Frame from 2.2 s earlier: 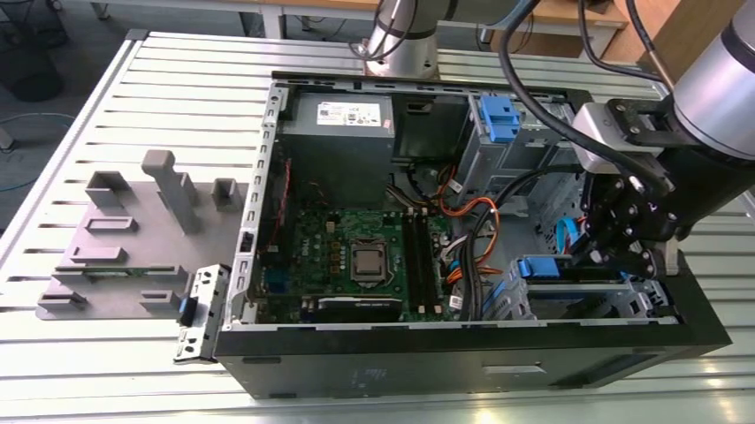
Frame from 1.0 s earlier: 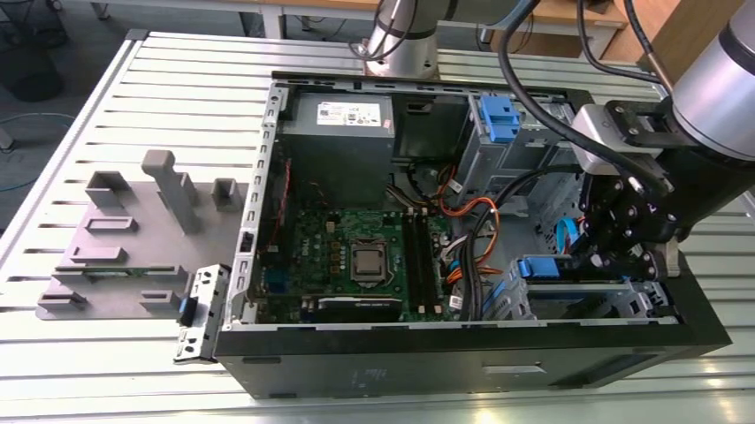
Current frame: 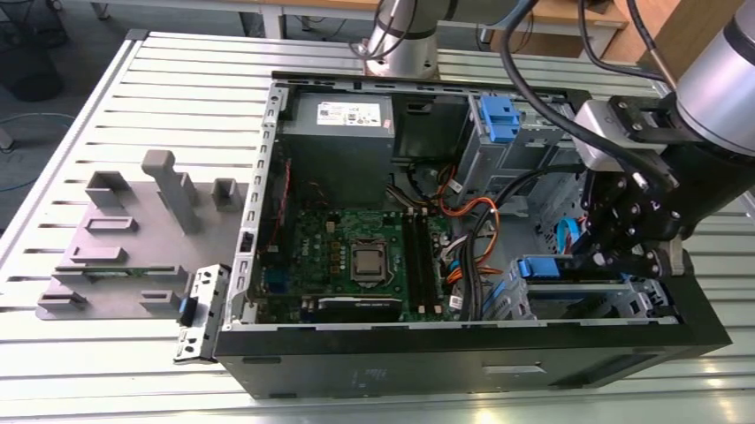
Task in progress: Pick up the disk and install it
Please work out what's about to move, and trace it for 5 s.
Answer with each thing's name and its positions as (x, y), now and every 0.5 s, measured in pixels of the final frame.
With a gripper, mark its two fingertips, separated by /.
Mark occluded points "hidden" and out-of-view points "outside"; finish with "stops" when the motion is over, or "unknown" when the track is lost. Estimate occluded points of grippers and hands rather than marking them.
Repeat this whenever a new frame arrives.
black robot gripper: (571, 251)/(576, 265) (577, 246)/(582, 261) (581, 242)/(586, 258) (582, 241)/(587, 257) (584, 240)/(589, 256) (587, 239)/(593, 255) stops

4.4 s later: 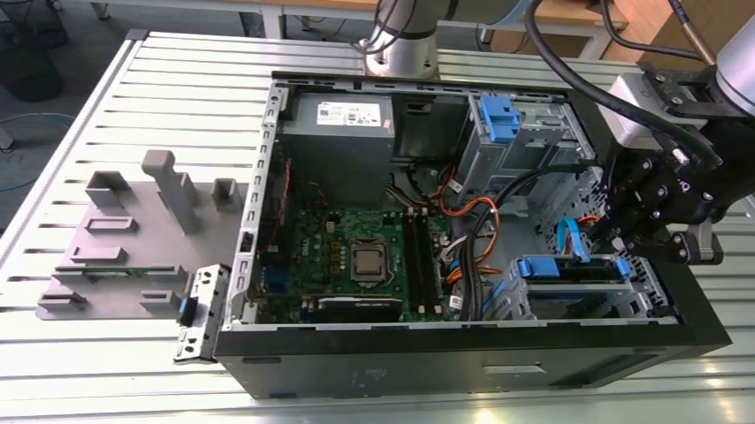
black robot gripper: (589, 237)/(595, 252) (589, 236)/(595, 251) (589, 234)/(595, 250) (585, 229)/(591, 245) (583, 225)/(588, 240) (582, 221)/(586, 236) (582, 220)/(587, 235) (582, 218)/(589, 235) (583, 216)/(590, 237) stops

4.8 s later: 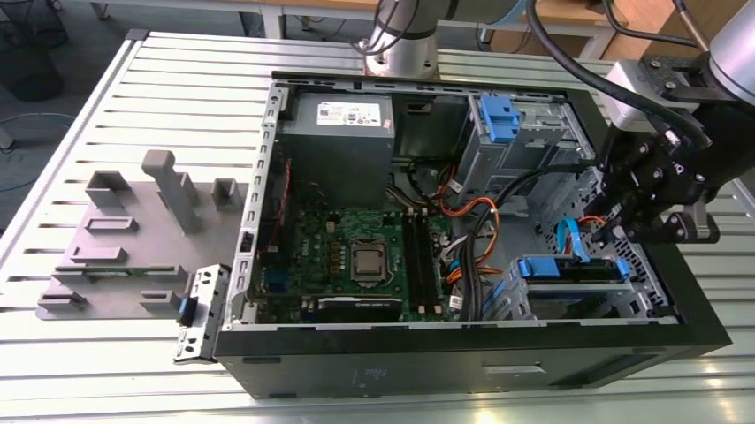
black robot gripper: (585, 212)/(593, 239) (588, 211)/(597, 240) (590, 210)/(600, 241) (592, 210)/(603, 241) (596, 209)/(607, 240) (599, 208)/(610, 240) (602, 207)/(612, 239) (603, 207)/(613, 239) (602, 210)/(612, 238) (601, 215)/(609, 236) (600, 220)/(606, 235)

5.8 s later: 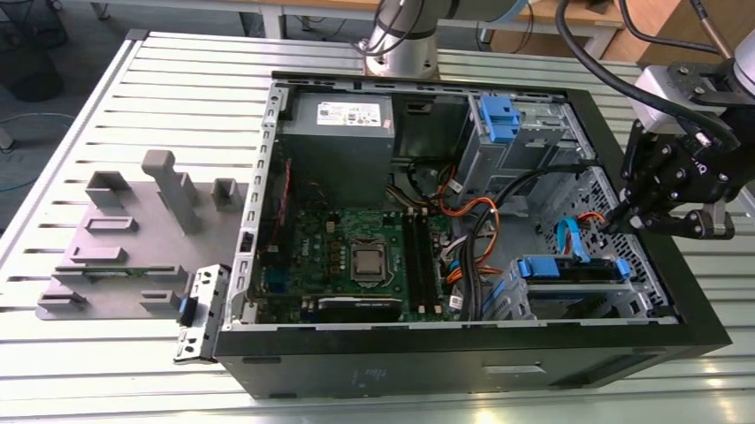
black robot gripper: (598, 227)/(602, 232) (598, 227)/(602, 232) (598, 229)/(601, 233) (597, 232)/(601, 237) (596, 236)/(600, 240) (595, 239)/(599, 244) (595, 243)/(598, 247) (595, 249)/(599, 253) (596, 253)/(599, 258) (595, 257)/(598, 262) (595, 260)/(598, 265)

